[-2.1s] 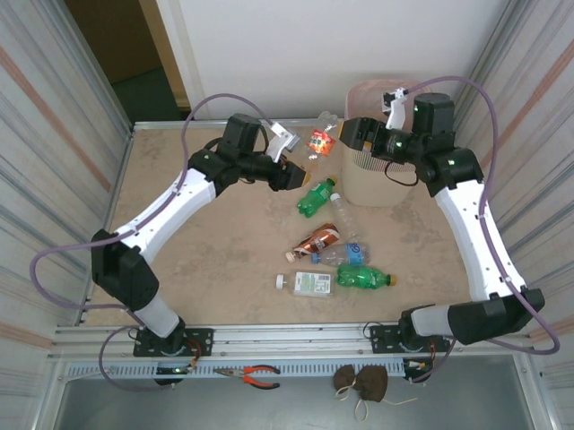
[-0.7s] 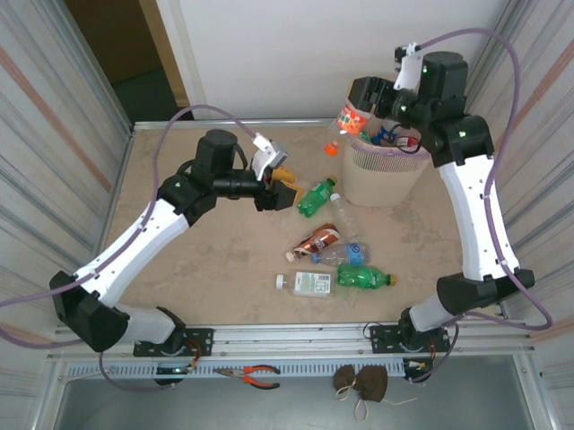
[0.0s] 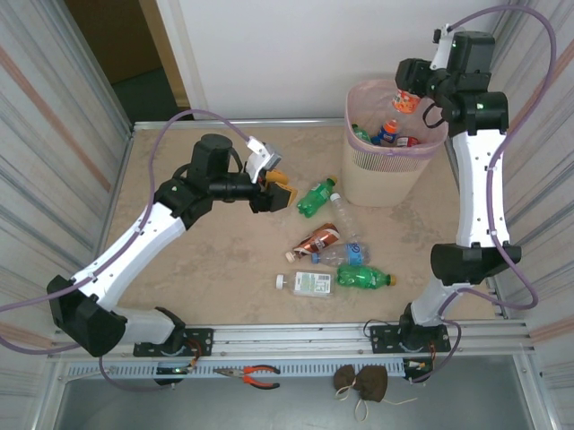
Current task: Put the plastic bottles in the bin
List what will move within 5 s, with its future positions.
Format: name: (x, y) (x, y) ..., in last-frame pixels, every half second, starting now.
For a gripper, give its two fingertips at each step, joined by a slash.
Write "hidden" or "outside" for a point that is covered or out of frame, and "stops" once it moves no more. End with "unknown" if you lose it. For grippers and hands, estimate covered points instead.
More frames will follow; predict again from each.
clear bottle with orange label: (404, 104) (399, 128) (394, 137) stops
clear square bottle with white-green label: (307, 284) (307, 284) (307, 284) (307, 284) (307, 284) (307, 284) (307, 283) (310, 281) (309, 277) (309, 250) (297, 192)
robot's left gripper: (289, 182)/(296, 194) (289, 183)/(296, 195) (289, 183)/(296, 195) (289, 183)/(296, 194) (296, 207)/(302, 219) (292, 252)/(292, 274) (298, 265)/(295, 293) (302, 270)/(299, 296) (301, 275)/(298, 295) (297, 246)/(299, 269) (292, 196)/(297, 216)
robot's right gripper: (406, 69)/(428, 73) (396, 107)/(414, 113) (392, 122)/(415, 130) (405, 118)/(427, 124) (413, 112)/(437, 117) (419, 124)/(443, 130) (422, 128)/(447, 135) (424, 132)/(449, 138) (424, 131)/(448, 138) (414, 133)/(435, 138) (374, 138)/(392, 129)

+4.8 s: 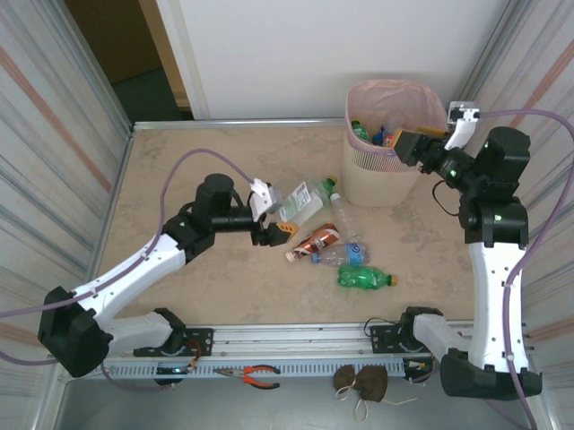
clear square bottle with white-green label: (299, 203) (295, 175) (293, 159) (292, 159) (295, 156) (338, 131) (392, 101) (392, 119) (382, 131) stops
robot's left gripper: (291, 208)/(297, 229) (296, 174)/(297, 199) (295, 166)/(293, 194) (296, 167)/(293, 195) (293, 165)/(291, 197) (262, 165)/(274, 200) (254, 169)/(273, 195) (257, 171)/(276, 196) (256, 171)/(275, 195) (259, 171)/(277, 194) (263, 173)/(280, 195)
robot's right gripper: (398, 131)/(417, 130) (338, 160)/(351, 136) (293, 187)/(299, 151) (284, 176)/(289, 148) (283, 175)/(289, 148) (343, 103)/(363, 92) (392, 83)/(415, 84) (380, 115)/(400, 116) (371, 129)/(390, 129) (369, 125)/(392, 126) (378, 109)/(402, 111)

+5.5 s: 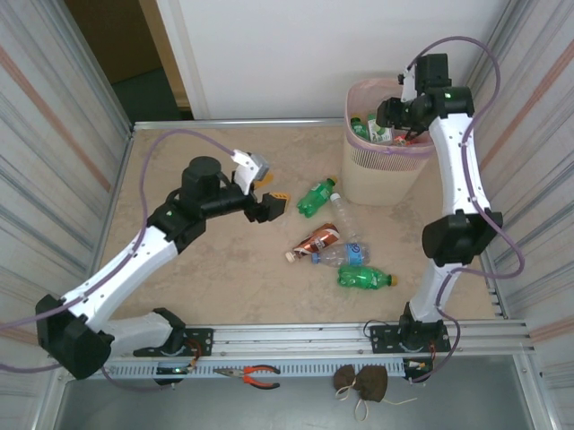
brown coffee bottle: (315, 242) (315, 242) (315, 242) (315, 241) (315, 240) (315, 239) (314, 217) (317, 194) (318, 182) (323, 175) (355, 144)
robot's left gripper: (274, 179)/(289, 198) (288, 205)/(299, 223) (286, 243)/(294, 264) (284, 253)/(291, 268) (286, 252)/(292, 265) (287, 253)/(291, 260) (286, 236)/(290, 244) (296, 217)/(299, 225) (302, 206)/(305, 214) (301, 201)/(305, 210) (291, 185)/(299, 202)
robot's right gripper: (383, 119)/(400, 121) (401, 118)/(420, 120) (406, 127)/(426, 130) (406, 128)/(426, 131) (408, 129)/(428, 132) (410, 130)/(430, 133) (396, 137)/(413, 141) (352, 141)/(369, 147) (319, 153)/(338, 156) (320, 151)/(333, 154) (364, 110)/(379, 115)

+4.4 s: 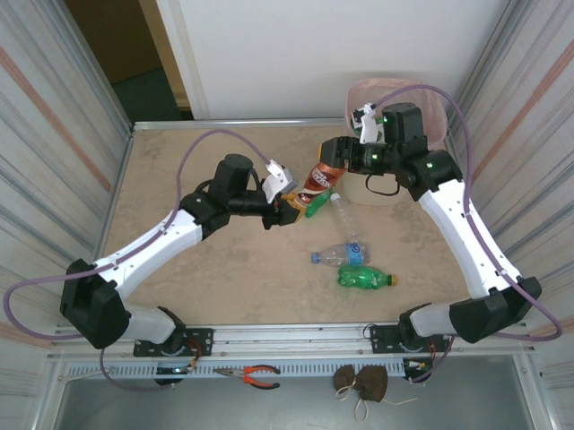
brown coffee bottle: (318, 180) (350, 145) (389, 133) (419, 126) (413, 136) (408, 137) (406, 139) (406, 141) (406, 140) stops
robot's left gripper: (301, 203)/(305, 211) (292, 186)/(300, 203) (290, 186)/(298, 204) (289, 186)/(297, 203) (288, 190)/(296, 207) (286, 189)/(295, 206) (287, 189)/(295, 205) (288, 190)/(296, 206) (295, 195)/(305, 208) (301, 185)/(315, 201) (304, 189)/(319, 203)
robot's right gripper: (319, 153)/(333, 156) (350, 120)/(365, 124) (416, 75)/(435, 80) (417, 105)/(437, 105) (406, 130)/(424, 130) (401, 125)/(427, 125) (416, 118)/(427, 118) (408, 140)/(414, 141) (406, 126)/(420, 128) (428, 111)/(447, 115) (428, 123)/(448, 127)

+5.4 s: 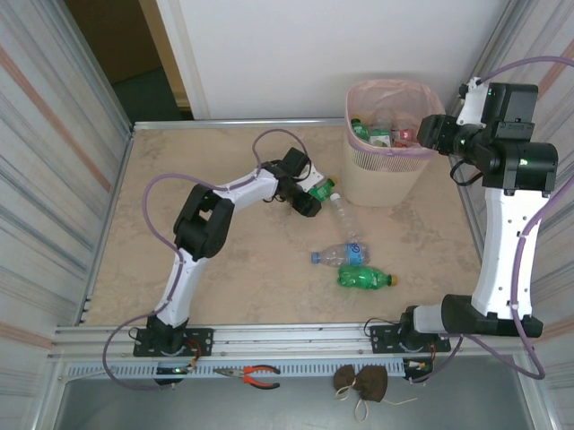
green bottle with yellow cap: (317, 195) (306, 191) (305, 167) (310, 169) (310, 170) (328, 158) (378, 112) (396, 107) (403, 115) (407, 120) (403, 123)
robot's left gripper: (303, 200)/(315, 211) (294, 199)/(306, 208) (295, 174)/(306, 185) (306, 177)/(314, 194) (307, 177)/(315, 195) (300, 172)/(311, 194) (283, 158)/(296, 180) (283, 157)/(295, 177) stops
robot's right gripper: (426, 128)/(446, 132) (419, 131)/(437, 136) (392, 129)/(406, 135) (340, 131)/(354, 135) (325, 134)/(332, 137) (336, 127)/(343, 129) (403, 73)/(413, 74) (389, 74)/(399, 68) (381, 91)/(390, 83) (365, 108)/(385, 90) (390, 76)/(408, 69)

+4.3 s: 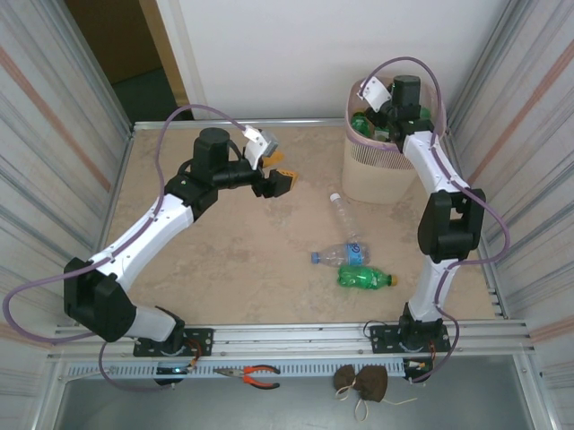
green bottle with yellow cap: (408, 119) (404, 122) (400, 125) stops
clear bottle with blue label: (343, 255) (343, 255) (343, 255) (343, 255) (343, 255) (343, 255) (343, 255) (343, 255) (342, 255) (346, 244) (340, 202)
robot's left gripper: (284, 158)/(297, 177) (285, 157)/(297, 176) (286, 159)/(298, 176) (287, 160)/(299, 177) (290, 168)/(302, 181) (311, 204)/(318, 223) (318, 240)/(318, 262) (316, 251)/(315, 269) (315, 254)/(315, 264) (317, 250)/(317, 259) (317, 218)/(318, 227)
robot's right gripper: (371, 106)/(384, 93) (373, 85)/(395, 72) (396, 85)/(408, 84) (389, 107)/(397, 108) (395, 100)/(405, 102) (404, 111)/(414, 114) (409, 119)/(420, 121) stops

